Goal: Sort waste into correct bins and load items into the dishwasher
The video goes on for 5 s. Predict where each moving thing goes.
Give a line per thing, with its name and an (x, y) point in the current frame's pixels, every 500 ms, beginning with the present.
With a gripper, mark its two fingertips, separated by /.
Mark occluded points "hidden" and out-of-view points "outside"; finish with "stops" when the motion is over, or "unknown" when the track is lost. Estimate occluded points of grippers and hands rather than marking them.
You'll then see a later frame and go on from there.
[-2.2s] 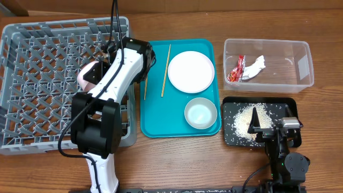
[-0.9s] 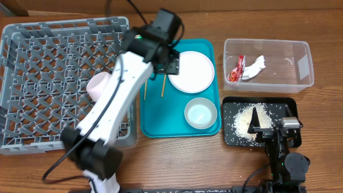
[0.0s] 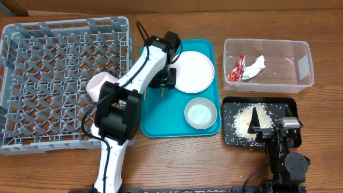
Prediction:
wooden chopstick: (166, 71) (166, 71) (162, 76) (116, 45) (110, 50) hidden hidden hidden (127, 92) stops
wooden chopstick: (147, 73) (147, 73) (147, 73) (147, 73) (147, 73) (147, 73) (147, 73) (147, 78) stops
robot's left gripper: (156, 88)/(168, 88) (160, 91)/(167, 92) (159, 96)/(159, 96) (115, 73)/(115, 73) (119, 82)/(119, 82) (113, 92)/(126, 91) (138, 73)/(154, 73) (149, 86)/(155, 86) (146, 87)/(157, 87) (141, 83)/(152, 82) (149, 90)/(149, 90)

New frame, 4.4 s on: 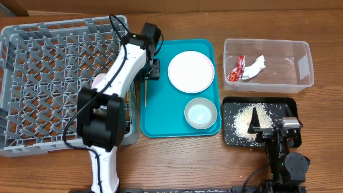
wooden chopstick: (146, 79) (146, 78) (138, 70) (122, 71) hidden hidden hidden hidden hidden hidden hidden
pale grey bowl: (200, 113) (200, 113) (200, 113) (200, 113) (200, 113) (200, 113) (200, 113) (187, 114) (173, 114) hidden (57, 89)
robot's left gripper: (140, 79)/(152, 79) (149, 88)/(150, 88) (132, 66)/(132, 66) (121, 79)/(122, 79) (123, 79)/(131, 79) (164, 77)/(172, 78) (184, 107)/(194, 110) (182, 117)/(182, 117) (127, 94)/(128, 94) (53, 107)/(53, 107) (50, 93)/(50, 93)

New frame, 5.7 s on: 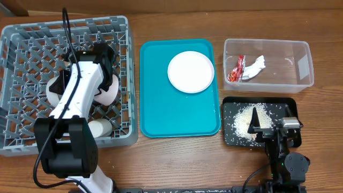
pale grey bowl: (58, 91) (59, 89) (59, 88) (65, 85) (69, 88) hidden hidden (83, 106) stops
pale pink plate: (191, 72) (191, 72) (191, 72) (191, 72) (191, 72) (191, 72) (191, 72) (191, 72) (191, 76) (184, 83) (122, 72)
robot's left gripper: (51, 90)/(51, 90) (57, 83)/(57, 83) (52, 87)/(52, 87) (57, 85)/(58, 85) (60, 90)/(66, 91) (55, 96)/(71, 97) (58, 94)/(88, 86) (120, 62)/(137, 61) (167, 81)/(181, 81) (165, 89)/(166, 89) (82, 70)/(82, 70)

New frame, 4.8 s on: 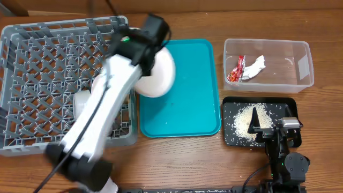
pale pink plate: (152, 71) (76, 74) (35, 78) (46, 86) (52, 94) stops
robot's left gripper: (127, 69)/(127, 69) (58, 72)/(58, 72) (15, 100)/(15, 100) (28, 85)/(28, 85) (23, 86)/(53, 87) (44, 88)/(86, 82) (72, 125)/(112, 127) (94, 85)/(133, 103) (113, 110)/(144, 127) (123, 110)/(150, 125) (124, 112)/(150, 126)

